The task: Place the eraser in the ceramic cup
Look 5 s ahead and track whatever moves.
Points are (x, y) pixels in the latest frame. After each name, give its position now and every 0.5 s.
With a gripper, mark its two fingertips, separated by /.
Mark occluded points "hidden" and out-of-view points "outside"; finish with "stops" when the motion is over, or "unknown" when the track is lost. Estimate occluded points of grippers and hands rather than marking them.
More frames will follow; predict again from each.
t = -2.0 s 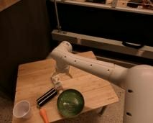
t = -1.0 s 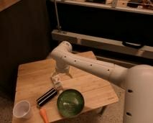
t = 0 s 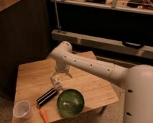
robot's right gripper: (70, 77)/(53, 76) (70, 77)/(53, 76) (66, 80)/(49, 78) (59, 87)/(42, 81) (59, 88)/(44, 81) (57, 87)/(41, 81) (60, 90)/(45, 83) (57, 91)/(42, 83) (56, 92)/(42, 83) (57, 93)/(43, 85) (57, 94)/(43, 87)

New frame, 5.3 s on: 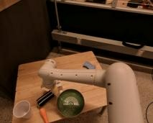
black eraser with white stripes: (47, 97) (46, 98) (46, 97) (47, 96) (49, 90) (44, 83) (34, 86) (25, 91) (22, 93) (18, 94) (15, 97)
robot's right gripper: (55, 95)/(42, 88) (56, 97)/(42, 90) (53, 96)/(46, 91) (50, 92)/(49, 91) (50, 84)/(49, 83) (43, 78)/(42, 78) (32, 80)/(31, 80) (21, 86)/(20, 87) (16, 88)/(15, 89) (14, 91)/(13, 91) (9, 95)/(9, 96)

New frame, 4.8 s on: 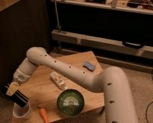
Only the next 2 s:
black eraser with white stripes: (16, 95) (14, 100) (13, 101) (14, 101) (14, 102)
robot's right gripper: (11, 93)/(11, 94) (9, 98)/(8, 99) (8, 99)/(8, 100) (10, 99)/(10, 100) (11, 97)/(11, 107)

